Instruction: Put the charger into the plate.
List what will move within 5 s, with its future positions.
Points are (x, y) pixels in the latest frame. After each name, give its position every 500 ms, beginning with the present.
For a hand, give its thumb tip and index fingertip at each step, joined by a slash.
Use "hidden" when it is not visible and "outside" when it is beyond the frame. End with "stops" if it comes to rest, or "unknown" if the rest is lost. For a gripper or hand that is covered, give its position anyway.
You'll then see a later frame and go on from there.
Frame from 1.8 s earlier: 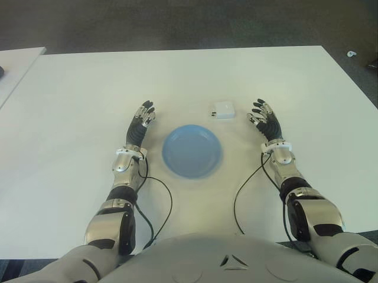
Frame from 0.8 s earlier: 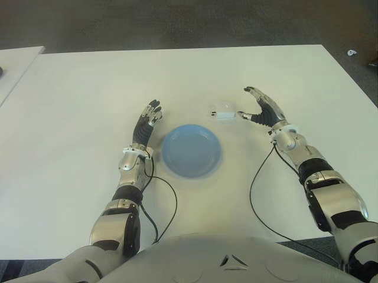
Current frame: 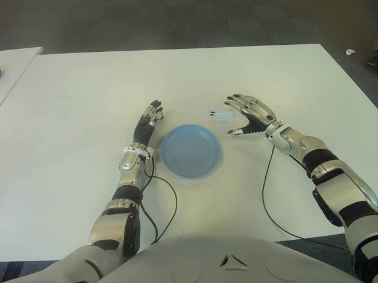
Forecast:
white charger: (224, 110) (224, 110) (224, 110) (224, 108) (224, 108) (226, 112) (234, 122) (239, 127) (241, 132) stops
right robot hand: (228, 133)/(224, 103) (228, 132)/(225, 105) (227, 130)/(226, 106) (224, 124)/(225, 103) (224, 121)/(226, 101) (230, 125)/(229, 103) (243, 138)/(237, 111) (249, 144)/(242, 118) (254, 152)/(245, 125) (253, 153)/(246, 124) (245, 134)/(258, 103)

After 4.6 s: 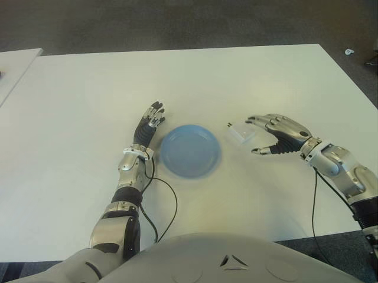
right robot hand: (252, 151)/(246, 121) (244, 130)/(261, 98) (243, 127)/(264, 98) (240, 126)/(263, 100) (234, 126)/(257, 106) (230, 127)/(252, 111) (229, 131)/(249, 115) (228, 135)/(247, 120) (228, 138)/(245, 123) stops

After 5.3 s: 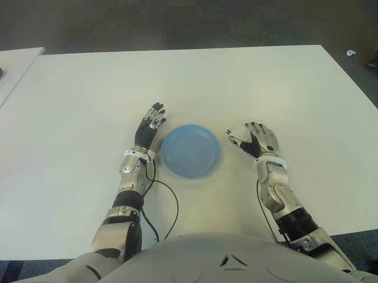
white charger: (240, 134) (240, 134) (240, 134) (239, 135) (239, 136) (241, 136) (242, 136) (242, 136) (243, 135) (244, 125) (239, 109)
right robot hand: (229, 137)/(246, 124) (228, 137)/(246, 124) (228, 139)/(246, 124) (227, 141)/(246, 124) (227, 143)/(246, 125) (229, 143)/(248, 127) (231, 144)/(248, 127) (230, 143)/(248, 127) (231, 142)/(248, 127) (231, 133)/(250, 116) (225, 120)/(245, 99)

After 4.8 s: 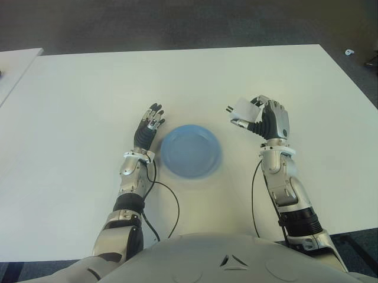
white charger: (245, 111) (229, 109) (208, 113) (193, 122) (188, 130) (188, 137) (189, 146) stops
right robot hand: (231, 121)/(252, 102) (215, 120)/(234, 97) (197, 127)/(212, 102) (184, 135)/(196, 111) (179, 143)/(191, 119) (180, 149)/(190, 124) (180, 140)/(191, 110) (182, 139)/(193, 110) (205, 132)/(215, 111) (227, 125)/(238, 111) (245, 119)/(256, 111)

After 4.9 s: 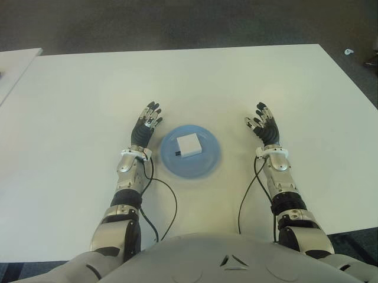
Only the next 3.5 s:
left robot hand: (162, 119)/(160, 110) (161, 118)/(159, 109) (160, 118)/(159, 109) (157, 118)/(155, 109) (144, 117)/(142, 109) (141, 116)/(138, 109) (137, 114)/(135, 109) (133, 113)/(131, 108)
right robot hand: (246, 119)/(256, 111) (243, 119)/(253, 111) (241, 119)/(250, 110) (241, 117)/(251, 108) (233, 118)/(245, 108) (232, 118)/(243, 109) (230, 117)/(242, 109) (229, 117)/(240, 109)

